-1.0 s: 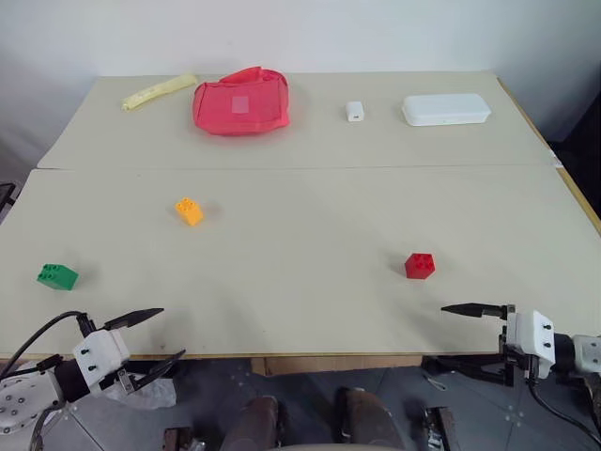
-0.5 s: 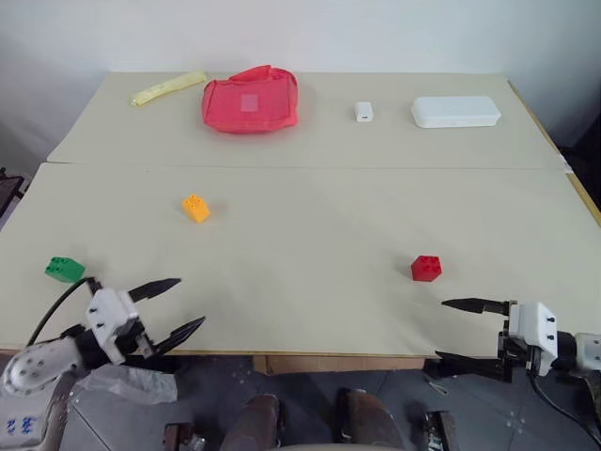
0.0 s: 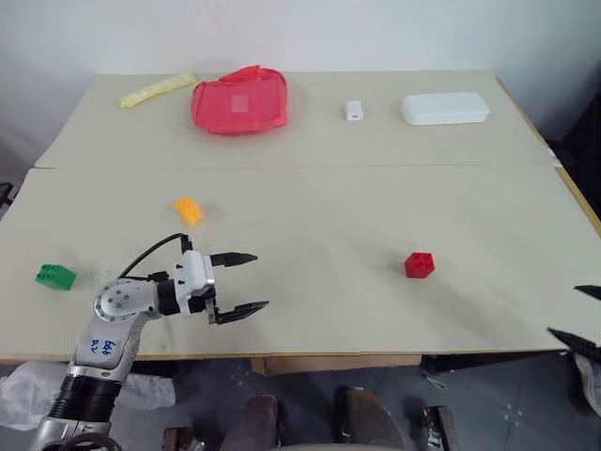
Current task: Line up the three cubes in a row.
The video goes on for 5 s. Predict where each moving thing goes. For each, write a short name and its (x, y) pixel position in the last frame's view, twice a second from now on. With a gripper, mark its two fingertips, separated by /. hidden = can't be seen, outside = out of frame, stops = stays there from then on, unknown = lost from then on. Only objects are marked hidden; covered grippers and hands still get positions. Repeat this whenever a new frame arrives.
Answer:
red toy block: (420, 265) (423, 266) (426, 267) (422, 265) (328, 262) (324, 265) (321, 266) (322, 266) (316, 266) (321, 266) (321, 265)
green toy block: (56, 277) (59, 274) (62, 271) (60, 272) (54, 275) (52, 276) (51, 276) (54, 272) (41, 282) (70, 260) (268, 257)
left gripper: (258, 257)/(269, 302) (255, 260)/(269, 303) (254, 263)/(269, 305) (244, 267)/(263, 307) (219, 272)/(239, 310) (191, 280)/(218, 314) (94, 302)/(143, 313) (0, 348)/(38, 347) (8, 269)/(57, 267) (58, 256)/(87, 257) (270, 246)/(279, 270)
right gripper: (574, 288)/(547, 329) (490, 265)/(478, 305) (423, 247)/(422, 285) (422, 251)/(419, 273) (325, 248)/(328, 272) (324, 239)/(329, 276) (332, 217)/(333, 272) (348, 247)/(350, 303) (334, 255)/(338, 311) (348, 248)/(346, 303) (398, 254)/(386, 301)

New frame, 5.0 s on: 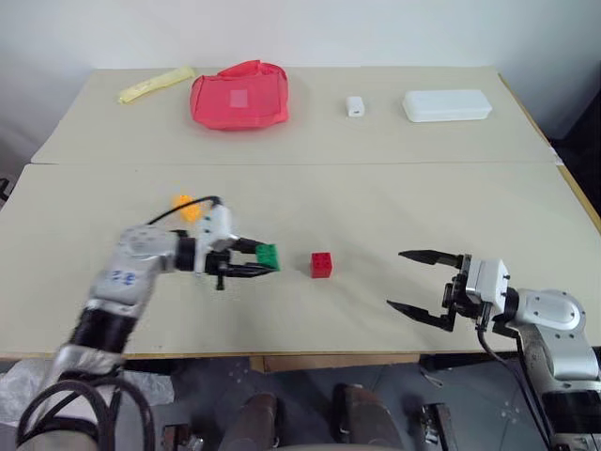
green toy block: (268, 257) (279, 261) (275, 263) (270, 264) (271, 263) (271, 263) (272, 264) (273, 263) (277, 262) stops
yellow toy block: (187, 208) (193, 205) (190, 205) hidden hidden (188, 206) (188, 214) (192, 224) (228, 252) (241, 258) (239, 258)
left gripper: (270, 246)/(279, 270) (282, 249)/(286, 272) (274, 233)/(272, 269) (236, 214)/(242, 253) (191, 205)/(212, 231) (146, 195)/(182, 210) (172, 200)/(196, 217) (192, 209)/(203, 230) (233, 238)/(236, 259) (248, 245)/(249, 268) (240, 244)/(237, 284)
right gripper: (398, 254)/(386, 301) (398, 259)/(382, 307) (389, 256)/(375, 304) (378, 249)/(365, 299) (361, 238)/(349, 290) (345, 227)/(333, 281) (357, 229)/(343, 282) (374, 230)/(357, 282) (380, 254)/(372, 309) stops

